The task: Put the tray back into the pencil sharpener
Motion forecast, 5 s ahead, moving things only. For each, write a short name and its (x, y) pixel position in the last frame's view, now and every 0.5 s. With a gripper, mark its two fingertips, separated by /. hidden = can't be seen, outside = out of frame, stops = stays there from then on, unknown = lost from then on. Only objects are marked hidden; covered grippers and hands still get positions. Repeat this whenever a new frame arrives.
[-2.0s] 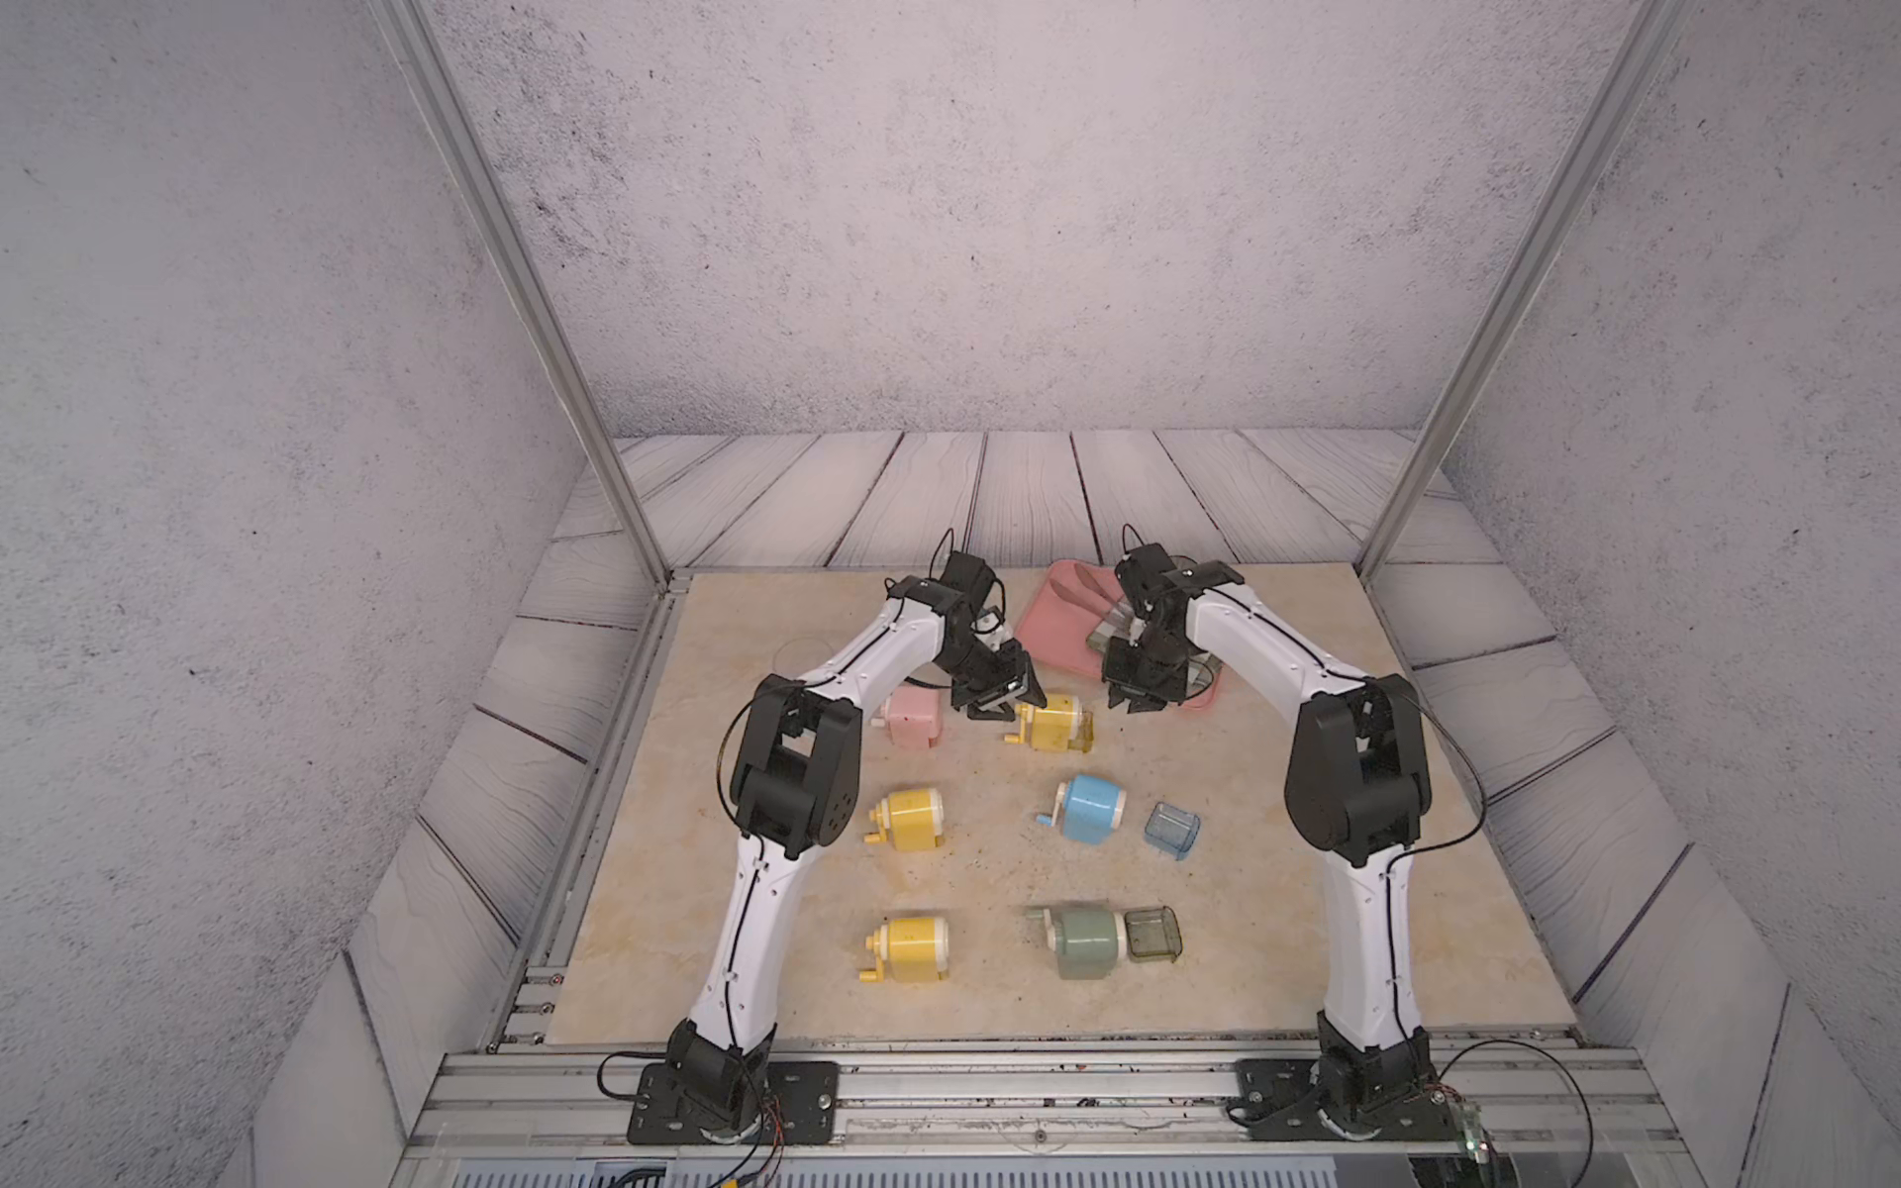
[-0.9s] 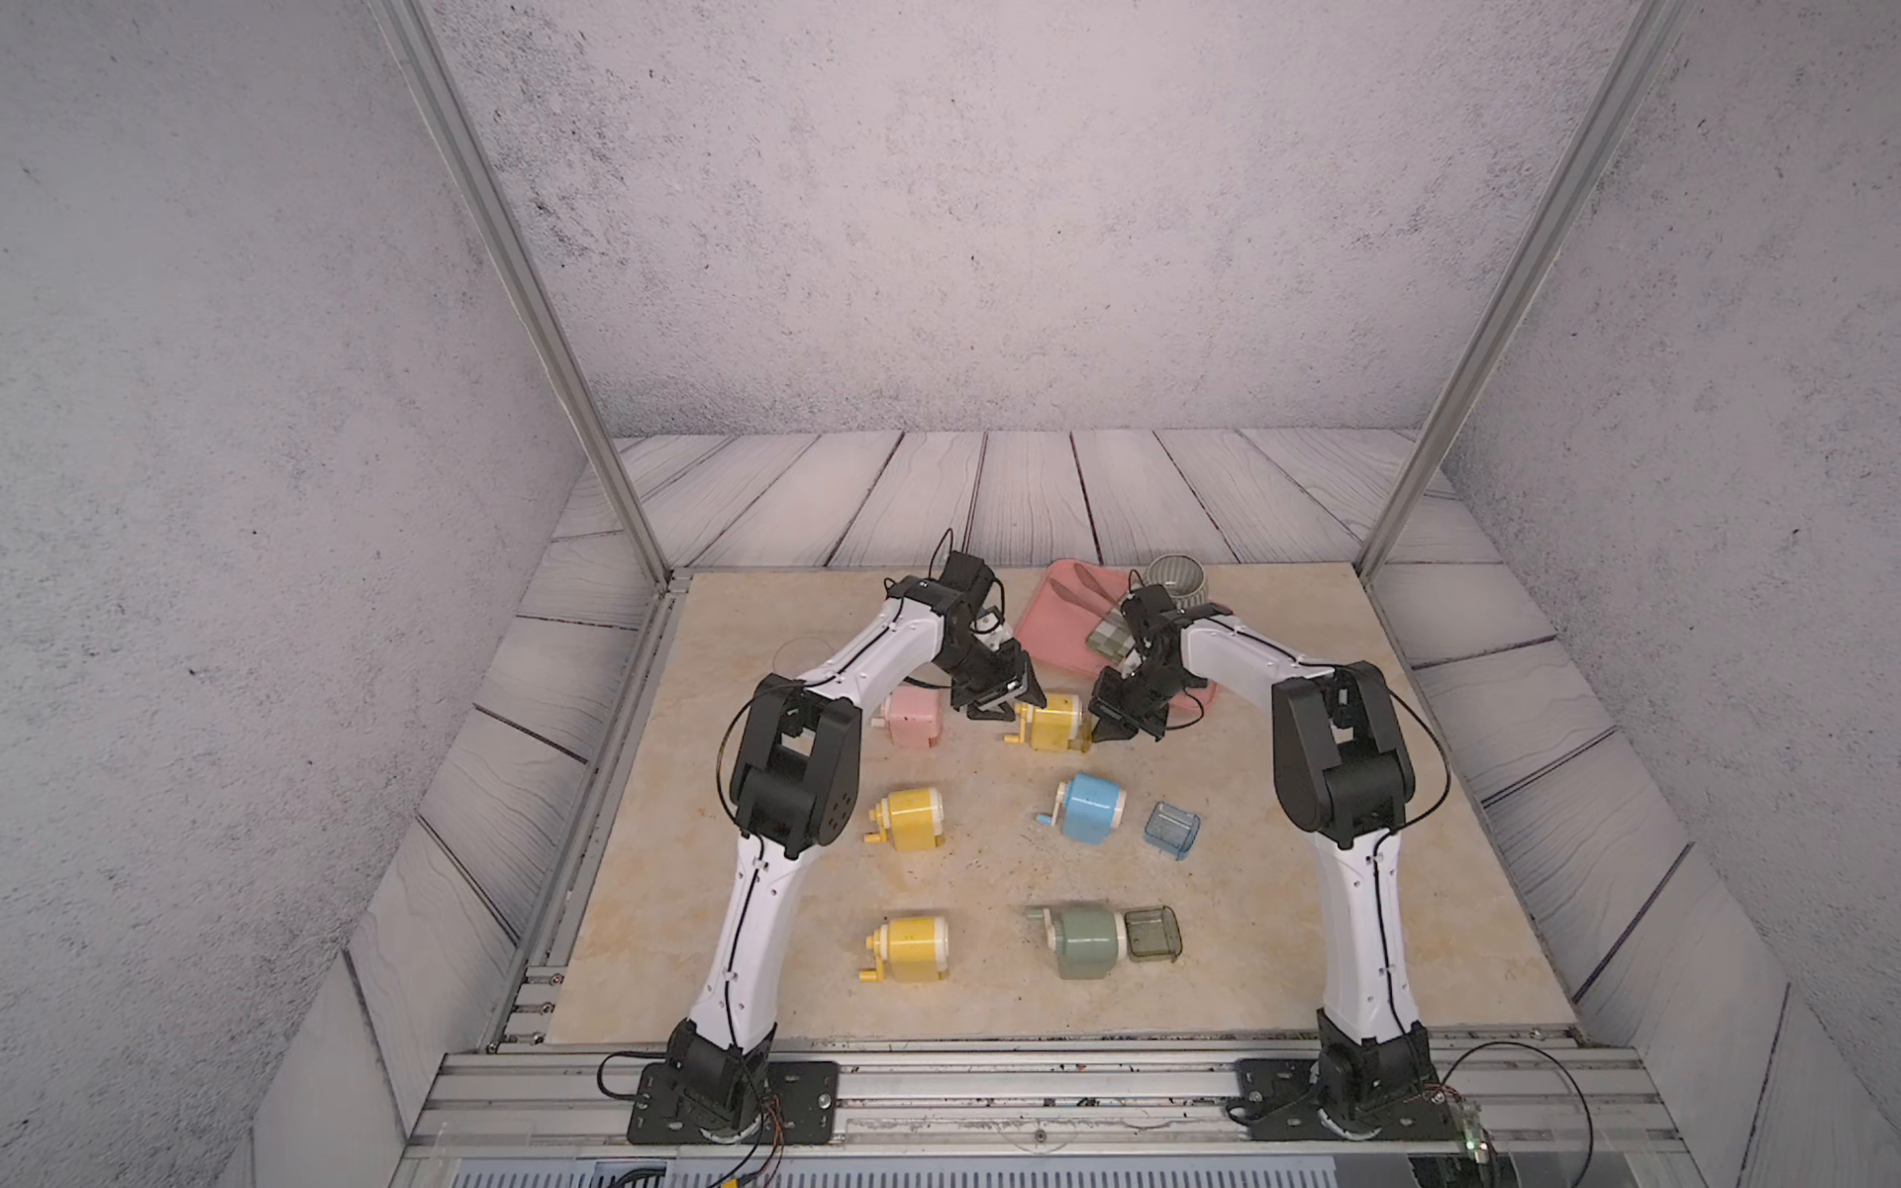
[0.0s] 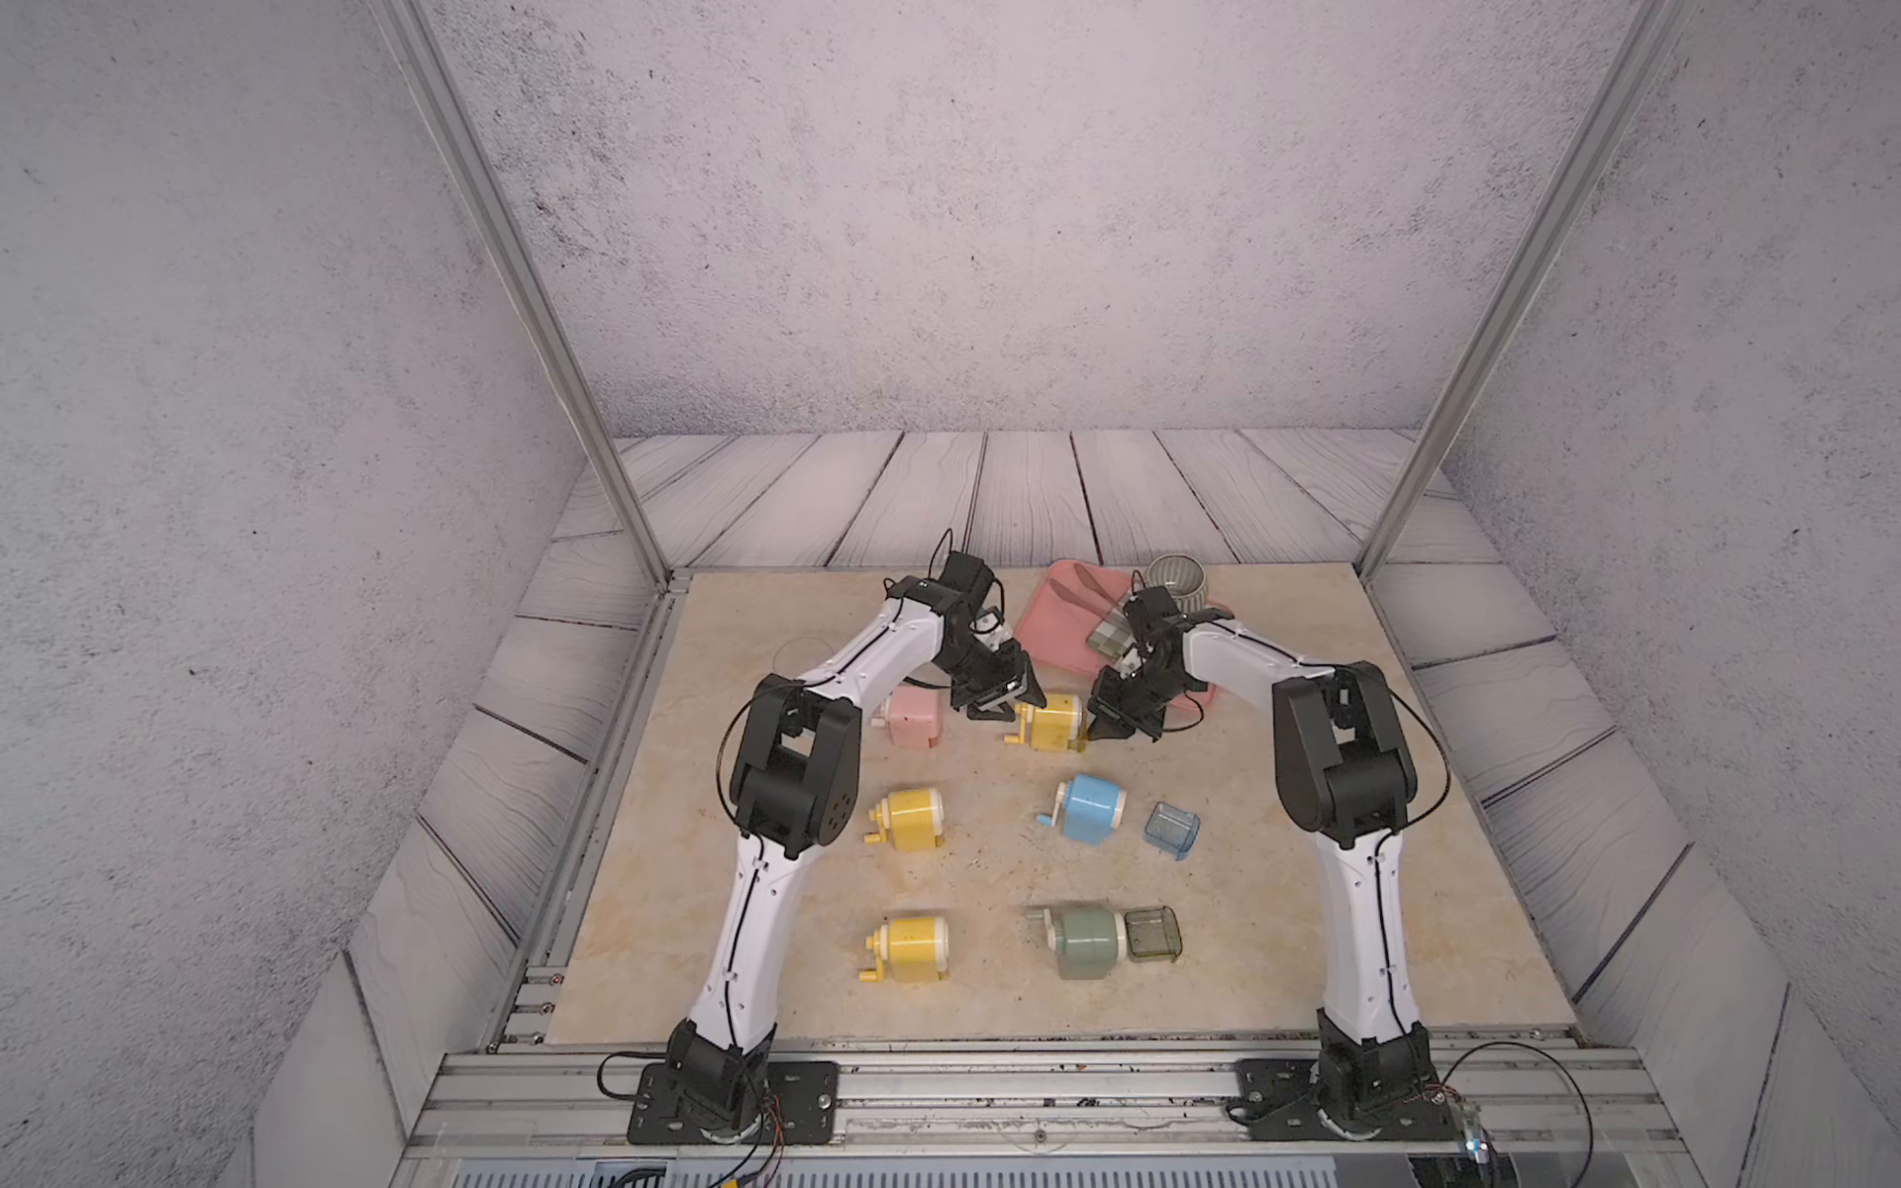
robot's left gripper: (1017, 717)/(1045, 704) (1017, 718)/(1045, 705) (1017, 718)/(1045, 704) (1013, 716)/(1047, 700) (993, 648)/(1052, 626) (942, 736)/(996, 718) (953, 744)/(1003, 726) (961, 748)/(1009, 729) (968, 743)/(1013, 724) (983, 728)/(1034, 711) (1026, 764)/(1084, 757)
robot's right gripper: (1085, 736)/(1085, 736) (1078, 735)/(1078, 735) (1074, 735)/(1074, 735) (1107, 664)/(1123, 670) (1176, 711)/(1201, 719) (1200, 788)/(1222, 800) (1185, 815)/(1202, 826) (1187, 831)/(1204, 841) (1191, 845)/(1199, 849) (1198, 812)/(1198, 812) (1199, 843)/(1199, 843)

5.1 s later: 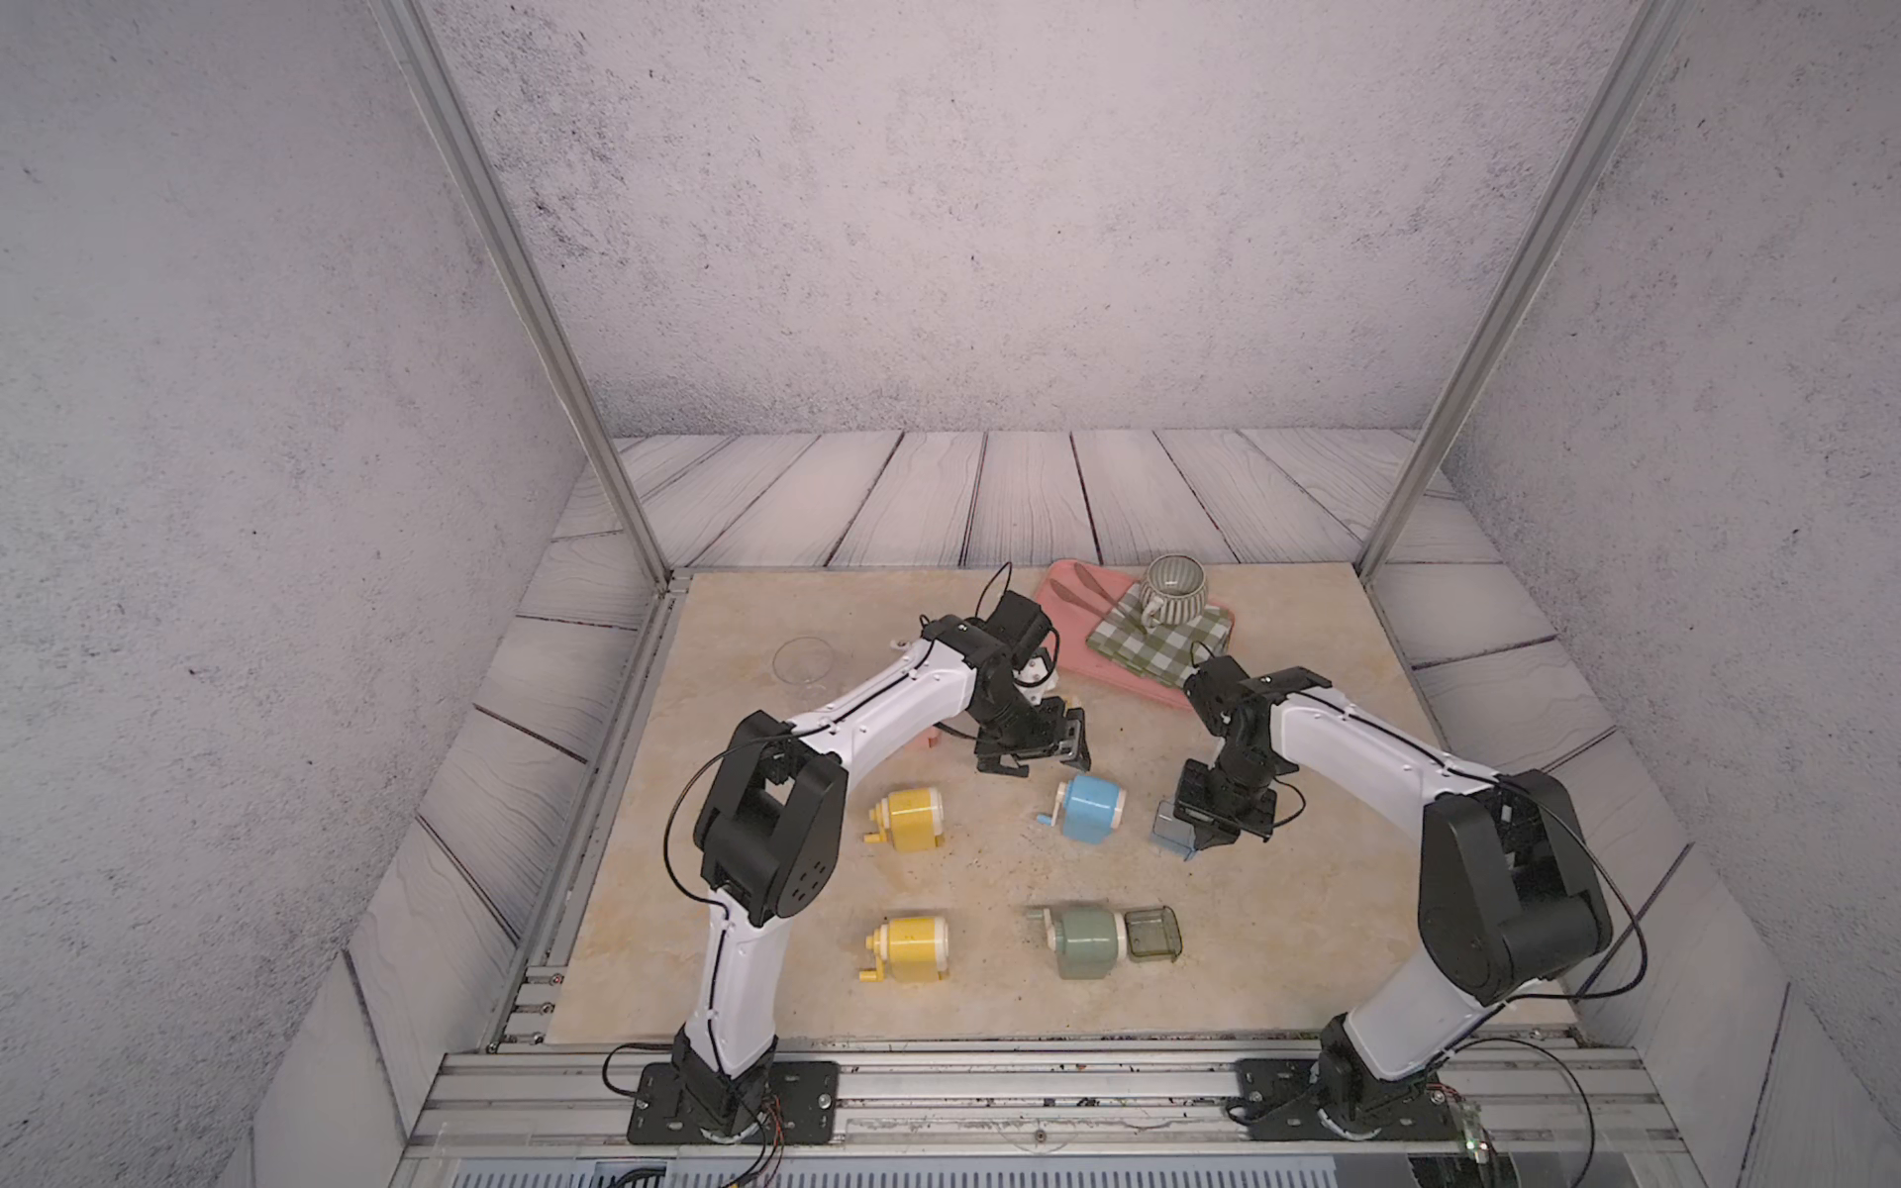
clear blue tray: (1176, 829) (1170, 843) (1164, 849) (1150, 842) (1142, 838) (1138, 835) (1133, 832) (1127, 827) stops
robot's left gripper: (1029, 771)/(1087, 764) (1045, 786)/(1099, 780) stops
robot's right gripper: (1198, 845)/(1199, 845) (1191, 859)/(1192, 859) (1185, 866)/(1185, 866) (1169, 852)/(1169, 853) (1164, 852)/(1164, 852) (1163, 846)/(1164, 846) (1160, 847)/(1161, 847) (1156, 840)/(1156, 841) (1151, 835)/(1152, 835) stops

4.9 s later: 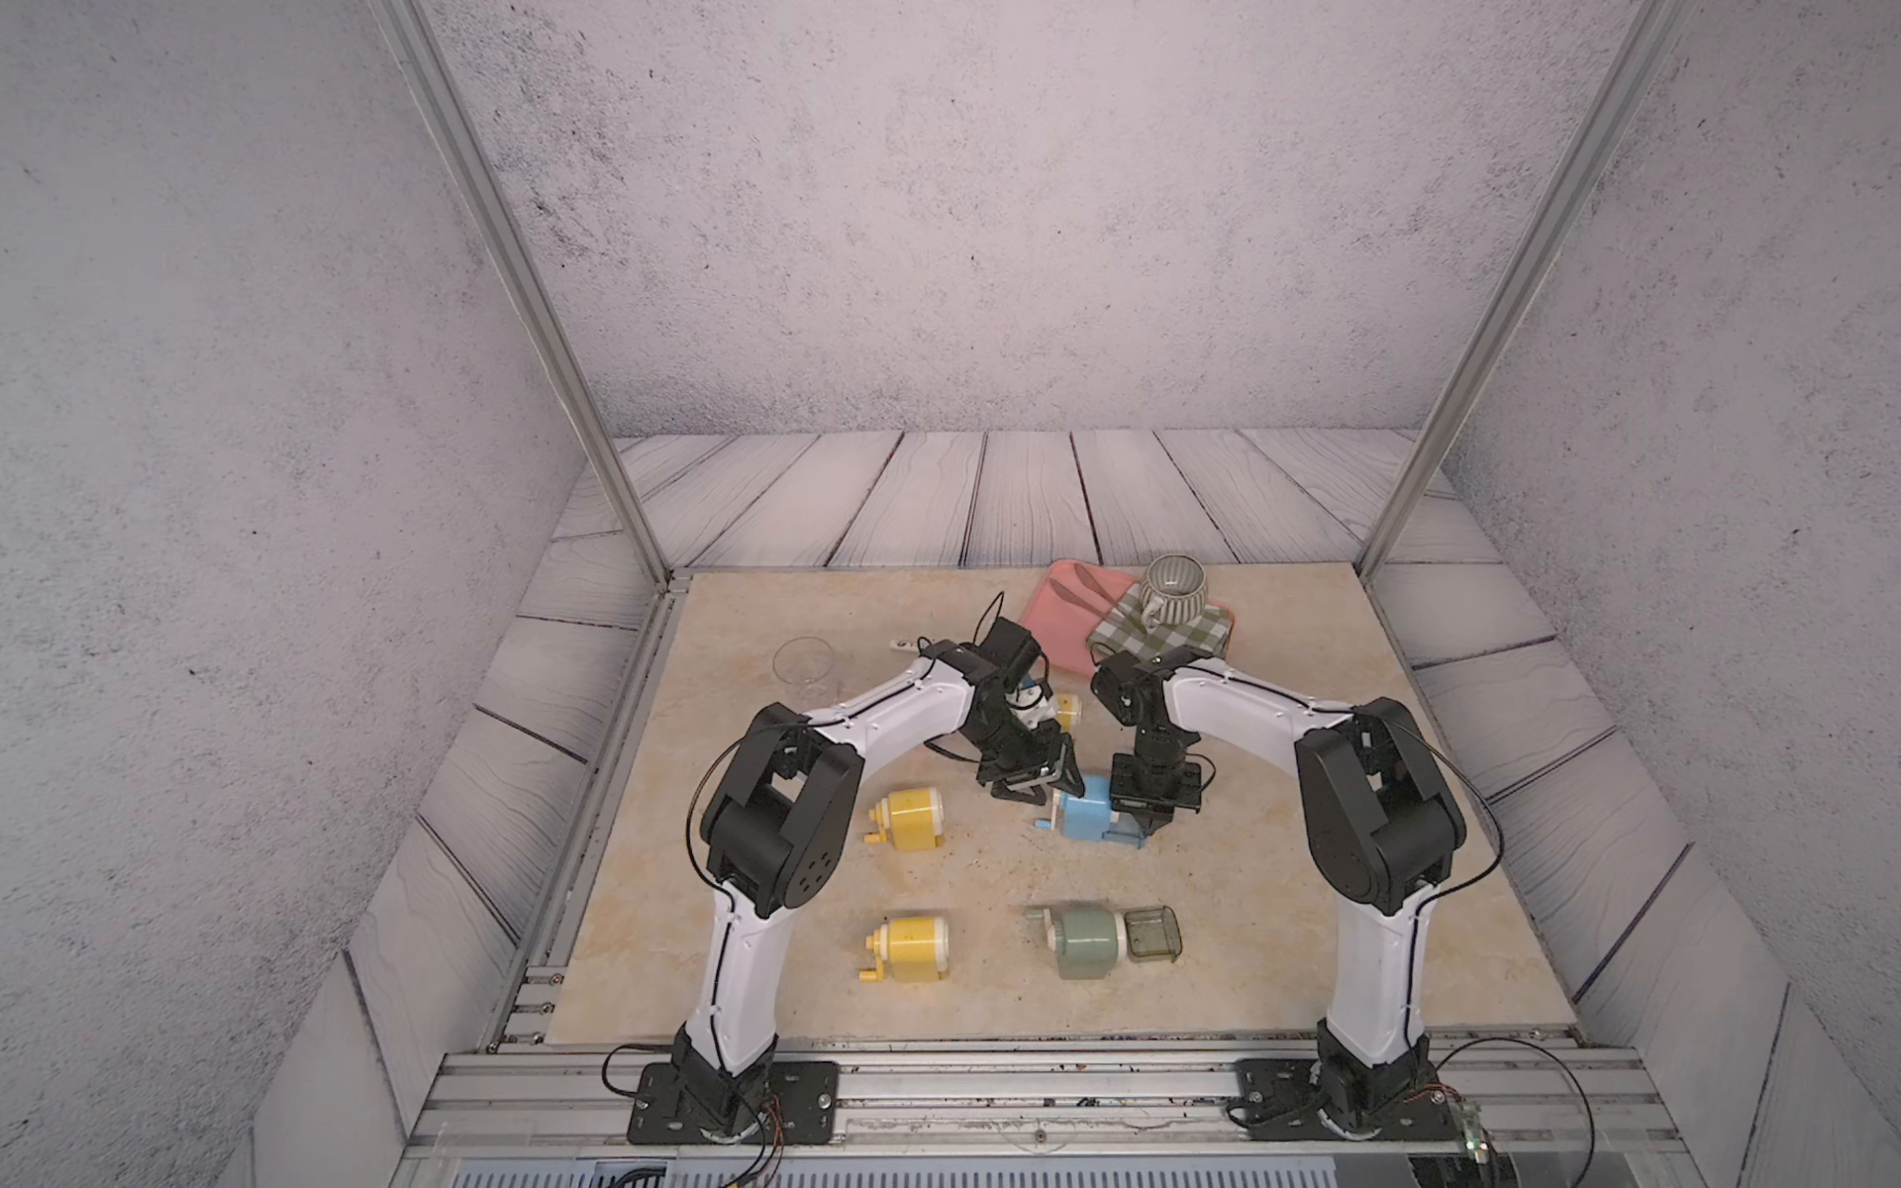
robot's right gripper: (1145, 832)/(1146, 832) (1133, 820)/(1133, 821) (1126, 826)/(1127, 826) (1119, 824)/(1133, 827) (1142, 796)/(1158, 801) (1150, 820)/(1150, 820) (1127, 817)/(1127, 817) (1116, 816)/(1116, 816) stops

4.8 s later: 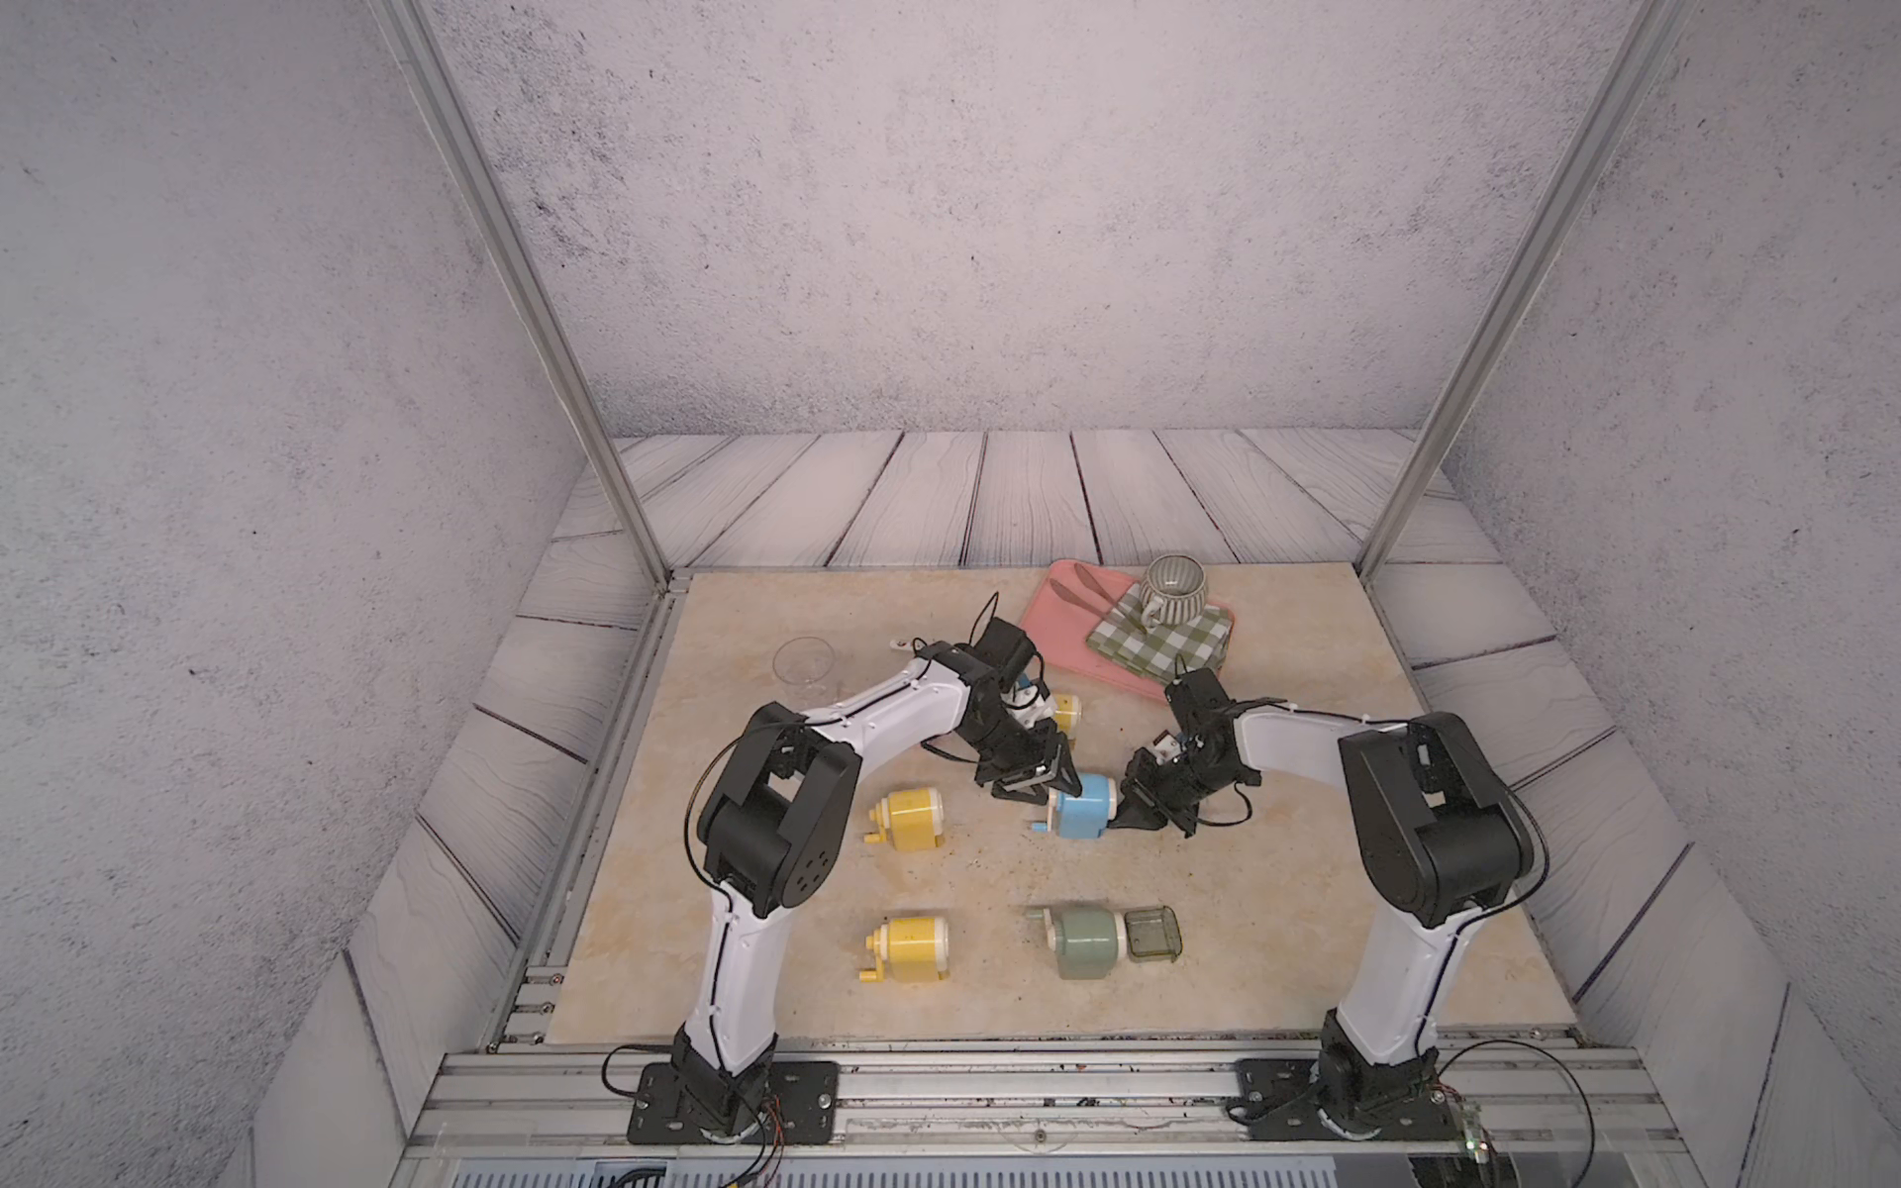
robot's left gripper: (1047, 801)/(1079, 793) (1033, 800)/(1078, 789) (1036, 754)/(1087, 742) (997, 748)/(1054, 736) (973, 804)/(1032, 792) (985, 872)/(1043, 866) (993, 884)/(1049, 876) stops
robot's right gripper: (1107, 824)/(1107, 824) (1124, 785)/(1134, 791) (1139, 787)/(1155, 795) (1156, 781)/(1177, 789) (1188, 832)/(1212, 840) (1194, 886)/(1221, 894) (1187, 901)/(1217, 909) (1182, 918)/(1211, 924) (1168, 925)/(1195, 929) (1170, 926)/(1182, 928) (1172, 928)/(1174, 929)

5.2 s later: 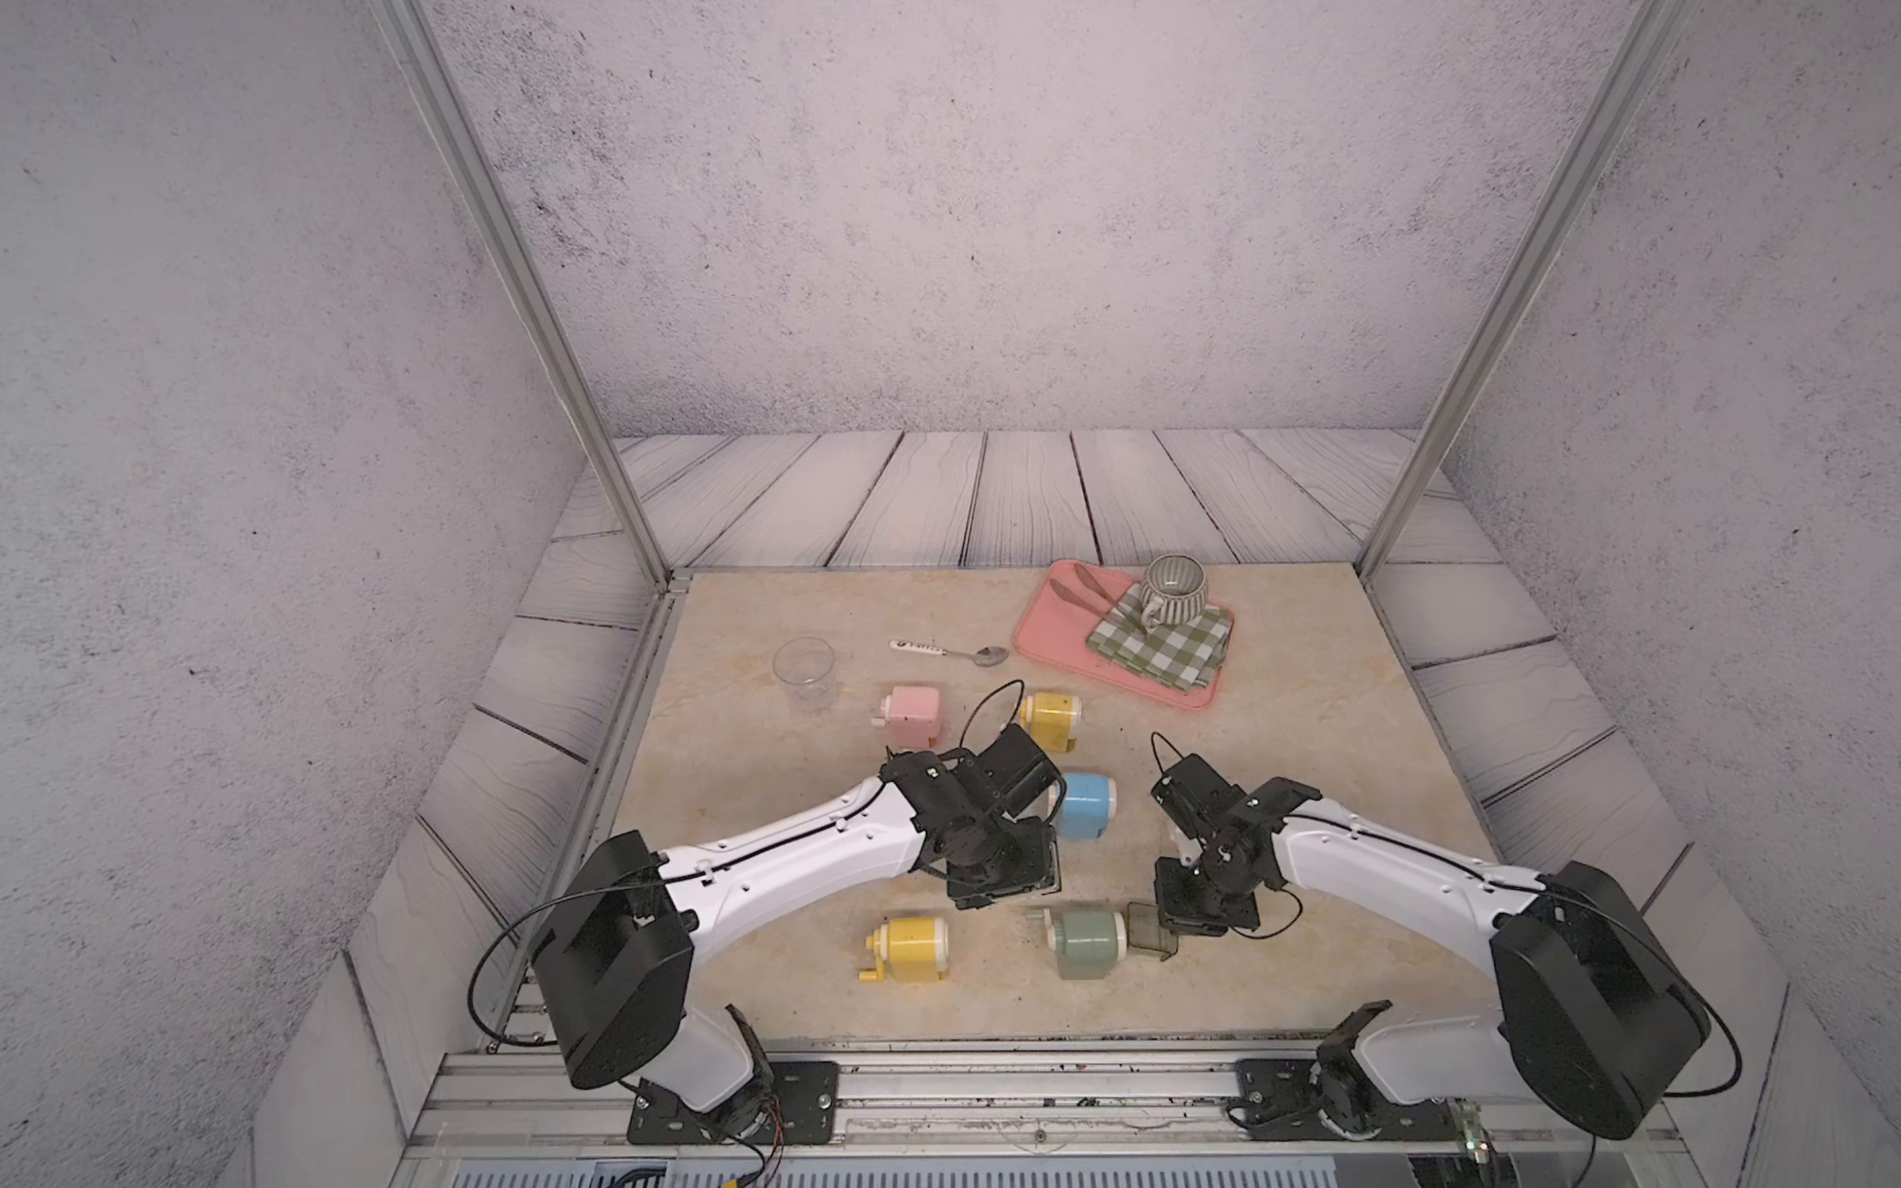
clear green tray: (1150, 930) (1173, 921) (1188, 936) (1187, 944) (1182, 950) (1176, 956) (1165, 956) (1153, 956) (1145, 956) (1138, 956) (1129, 953)
robot's left gripper: (1005, 894)/(1058, 883) (1012, 898)/(1069, 888) (1041, 919)/(1099, 907) (1045, 929)/(1095, 916) (1043, 933)/(1090, 920) (1042, 934)/(1086, 921) stops
robot's right gripper: (1174, 929)/(1174, 930) (1199, 917)/(1199, 917) (1218, 933)/(1218, 933) (1216, 933)/(1216, 933) (1211, 940)/(1211, 940) (1202, 952)/(1202, 952) (1190, 958)/(1190, 958) (1177, 949)/(1177, 949) (1170, 951)/(1170, 951) (1161, 950)/(1161, 950) (1153, 944)/(1153, 944)

